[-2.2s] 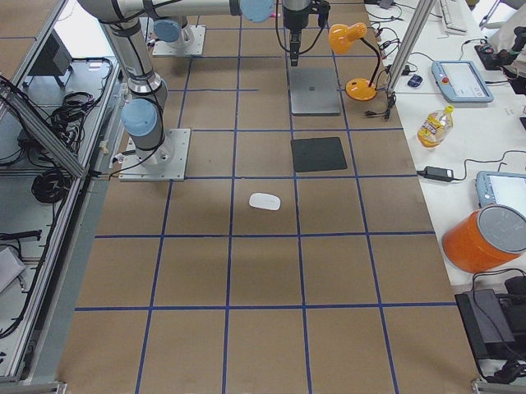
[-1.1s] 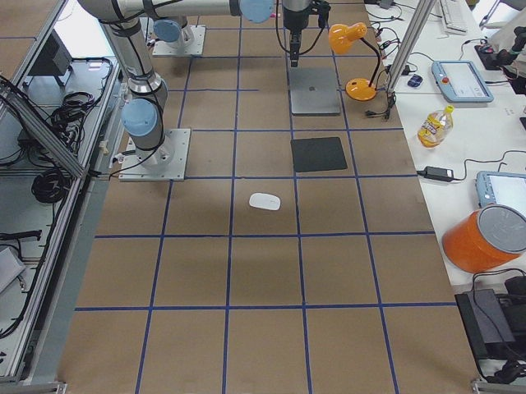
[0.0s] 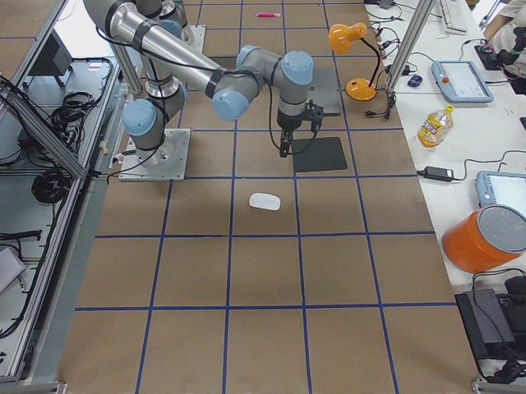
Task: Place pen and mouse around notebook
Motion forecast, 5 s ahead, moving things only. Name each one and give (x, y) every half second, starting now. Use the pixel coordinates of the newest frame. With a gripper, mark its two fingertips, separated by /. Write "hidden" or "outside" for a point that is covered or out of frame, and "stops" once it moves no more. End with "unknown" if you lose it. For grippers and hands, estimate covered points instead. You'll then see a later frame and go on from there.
white computer mouse: (265, 201) (265, 201) (265, 201) (265, 201) (265, 202) (273, 197) (297, 178) (309, 166) (317, 158) (323, 151) (323, 151)
robot's left gripper: outside outside outside outside (276, 1)/(277, 8) (273, 7)/(274, 15) (271, 10)/(272, 16) stops
robot's right gripper: (288, 135)/(284, 155) (275, 174)/(271, 194) (269, 189)/(264, 210) (266, 193)/(261, 213) (267, 196)/(262, 214) (268, 199)/(265, 212) (293, 181)/(293, 195) (323, 145)/(327, 157) (325, 143)/(330, 154) (322, 144)/(326, 158) (320, 137)/(325, 154)

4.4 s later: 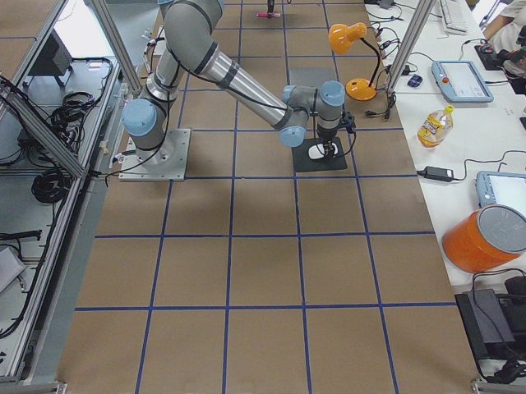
pink pen: (268, 15) (270, 11) (273, 7) hidden hidden hidden (277, 74) (275, 78) (273, 85) stops
robot's left gripper: (269, 13)/(270, 18) (269, 14)/(269, 16) (273, 7)/(274, 9) (282, 12)/(283, 13) (286, 27)/(288, 29) (286, 47)/(289, 48) (281, 67)/(283, 68) (276, 79)/(279, 80) (272, 85)/(275, 86) (269, 83)/(279, 85) (278, 60)/(293, 66)
robot's right gripper: (322, 145)/(326, 157) (321, 140)/(325, 156) (314, 117)/(316, 134) (298, 81)/(298, 99) (289, 55)/(287, 71) (285, 47)/(282, 62) (285, 46)/(282, 62) (288, 45)/(287, 61) stops

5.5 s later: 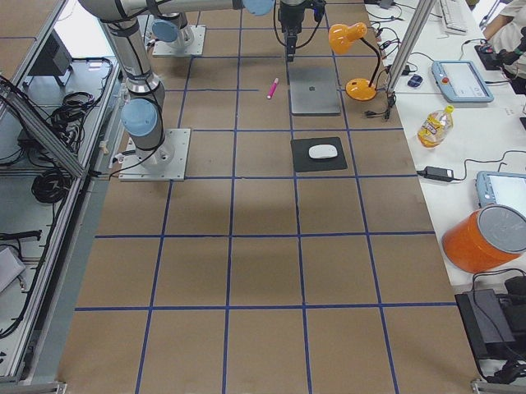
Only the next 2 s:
robot's left gripper: (285, 33)/(295, 41) (285, 5)/(291, 14) outside outside outside

